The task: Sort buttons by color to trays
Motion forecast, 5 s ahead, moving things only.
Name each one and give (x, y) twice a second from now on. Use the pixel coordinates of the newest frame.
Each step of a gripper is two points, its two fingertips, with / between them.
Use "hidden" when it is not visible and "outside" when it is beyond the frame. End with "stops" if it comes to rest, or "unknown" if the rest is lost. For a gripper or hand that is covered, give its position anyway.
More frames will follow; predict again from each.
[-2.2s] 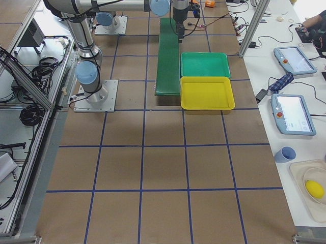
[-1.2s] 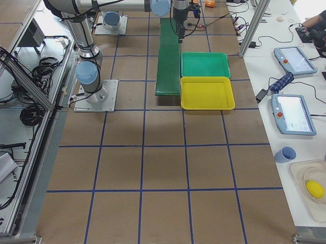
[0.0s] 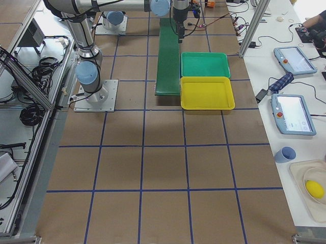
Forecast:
orange cylinder with white print: (210, 4) (210, 4) (206, 3) (202, 2) (199, 1) hidden hidden (171, 21) (167, 25) (167, 27) (168, 28)
robot's left gripper: (206, 2)/(205, 6) (208, 5)/(207, 9) (208, 6)/(207, 8) (204, 4)/(201, 4) (195, 2)/(191, 2) (181, 9)/(176, 9) (174, 18)/(169, 18) (172, 21)/(166, 22) (177, 14)/(169, 16) outside outside/(193, 2)

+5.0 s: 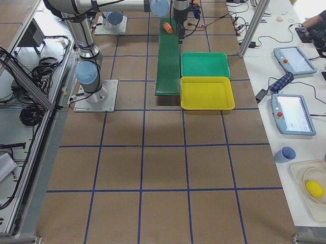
orange cylinder with white print: (168, 28) (168, 29) (168, 30) hidden hidden hidden (168, 35) (168, 37) (168, 39) hidden hidden
plain orange cylinder: (195, 4) (195, 4) (195, 4) (195, 4) (194, 3) (191, 2) (184, 4) (178, 11) (172, 19) hidden hidden
robot's left gripper: outside/(193, 2) (195, 2)/(193, 6) (195, 3)/(193, 8) (193, 5)/(192, 8) (192, 4)/(191, 7) (191, 1)/(190, 3) (182, 5)/(181, 7) (175, 14)/(175, 17) (171, 20)/(169, 22) (171, 22)/(167, 24) (172, 24)/(167, 25)
robot's right gripper: (178, 34)/(180, 43) (178, 35)/(180, 44) (174, 39)/(176, 48) (170, 50)/(172, 59) (165, 60)/(167, 69) (167, 67)/(172, 75) (169, 81)/(177, 90) (168, 99)/(179, 108) (173, 102)/(186, 108) (174, 90)/(189, 93) (164, 76)/(178, 77)

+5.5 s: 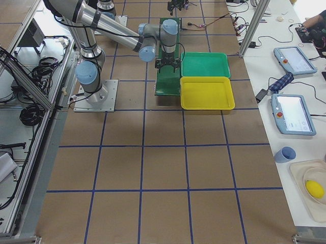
yellow push button: (186, 6) (186, 6) (186, 6) (186, 6) (186, 6) (186, 5) (186, 5) (185, 5) (182, 6) (178, 8) (175, 9)
robot's left gripper: (180, 11)/(172, 16) (184, 1)/(180, 6) (185, 3)/(182, 8) (188, 2)/(184, 6) (188, 5)/(183, 9) (187, 6)/(181, 10) (186, 8)/(182, 10) (184, 8)/(182, 10) (182, 8)/(180, 9) (178, 10)/(175, 11) (175, 12)/(172, 13)

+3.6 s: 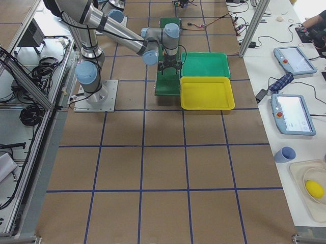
orange cylinder with white print: hidden hidden hidden hidden hidden (169, 65) (169, 66) (168, 68) (168, 70) (168, 71) (168, 73)
yellow push button: (185, 5) (181, 7) (177, 8) (174, 11) (172, 16) (171, 19) (170, 21) (169, 22) (168, 23) stops
robot's left gripper: (184, 8)/(182, 9) (180, 9)/(178, 10) (176, 10)/(174, 11) (174, 13)/(171, 14) (172, 18)/(168, 18) (171, 22)/(168, 22) (171, 25)/(168, 25) (172, 25)/(168, 26) (177, 19)/(169, 21) (182, 10)/(175, 13) (184, 6)/(178, 8)

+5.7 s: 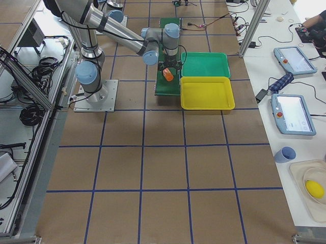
orange cylinder with white print: (168, 75) (169, 76) (171, 77) (172, 78) (172, 80) (172, 82) (172, 84) (172, 86) (172, 89) (172, 95) (172, 105)
plain orange cylinder: hidden hidden hidden hidden hidden (169, 64) (169, 65) (169, 67) (169, 68) (169, 70) (169, 72)
green push button: (177, 4) (177, 4) (177, 4) (177, 4) (177, 4) (177, 4) (177, 8) (177, 12) (174, 17) (171, 21) (171, 21)
robot's left gripper: (184, 2)/(179, 5) outside outside/(185, 1) outside/(184, 4) (187, 0)/(186, 4) (188, 1)/(188, 3) (187, 1)/(186, 3) (179, 10)/(178, 12) (171, 17)/(171, 19) stops

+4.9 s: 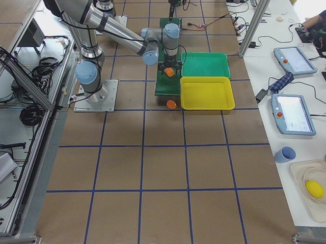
orange cylinder with white print: (171, 104) (173, 109) (176, 113) stops
plain orange cylinder: (169, 71) (168, 73) (168, 74) (168, 75) (168, 76) (169, 78) (170, 79) (170, 81) (170, 83) (170, 85) (170, 87)
robot's left gripper: (171, 18)/(171, 21) (171, 20)/(170, 23) (170, 20)/(170, 26) (170, 23)/(170, 29) (170, 26)/(171, 29) (174, 10)/(177, 15) outside/(181, 0) outside outside outside/(182, 2) outside/(181, 2)

